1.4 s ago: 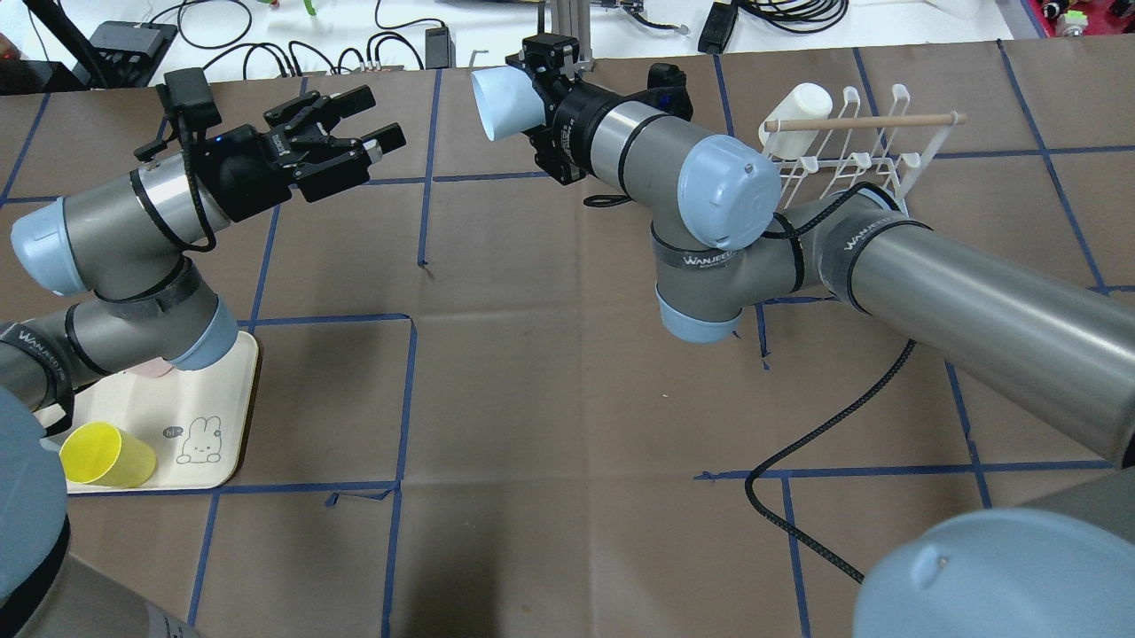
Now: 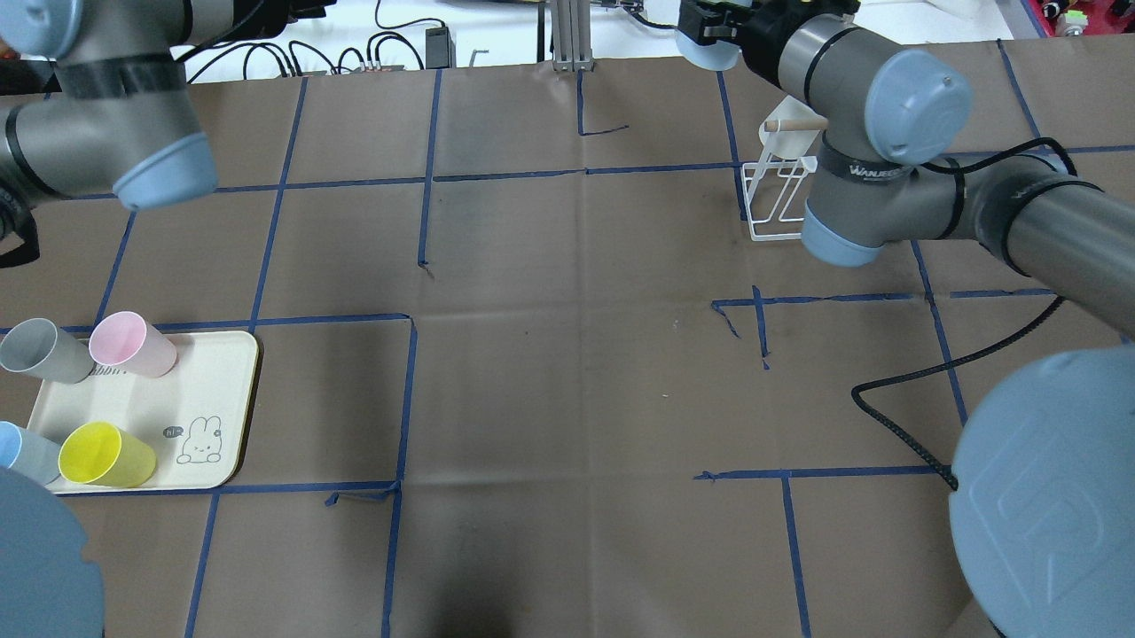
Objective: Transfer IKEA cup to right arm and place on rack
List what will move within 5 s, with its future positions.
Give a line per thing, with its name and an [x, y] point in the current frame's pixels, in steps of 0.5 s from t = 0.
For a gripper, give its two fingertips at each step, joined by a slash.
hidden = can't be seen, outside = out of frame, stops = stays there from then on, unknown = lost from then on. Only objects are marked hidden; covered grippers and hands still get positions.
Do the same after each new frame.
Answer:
light blue cup: [709, 35] [788, 38] [867, 40] [910, 52] [896, 81] [883, 111] [880, 117] [880, 117] [880, 117] [880, 117] hidden
robot's left gripper: [323, 42]/[386, 18] [301, 154]/[379, 140] [277, 197]/[362, 190] [270, 217]/[355, 214] [269, 218]/[354, 215] [252, 217]/[339, 216] stops
robot's right gripper: outside outside [878, 9]/outside [884, 39]/[930, 30] [875, 62]/[920, 54] [871, 67]/[926, 57] [880, 43]/[944, 31] [878, 13]/[943, 8] [798, 61]/[867, 56] [724, 192]/[797, 179] [763, 222]/[851, 207]

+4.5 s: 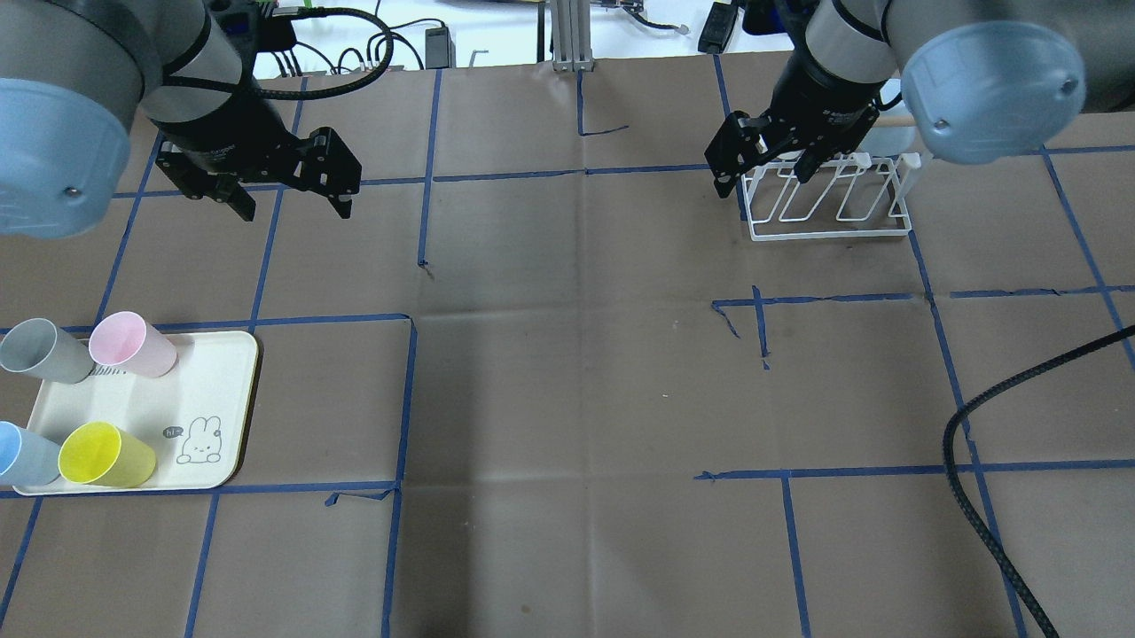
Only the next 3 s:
robot's right gripper: [724, 191]/[797, 178] [762, 221]/[850, 207] [776, 254]/[868, 237] stops

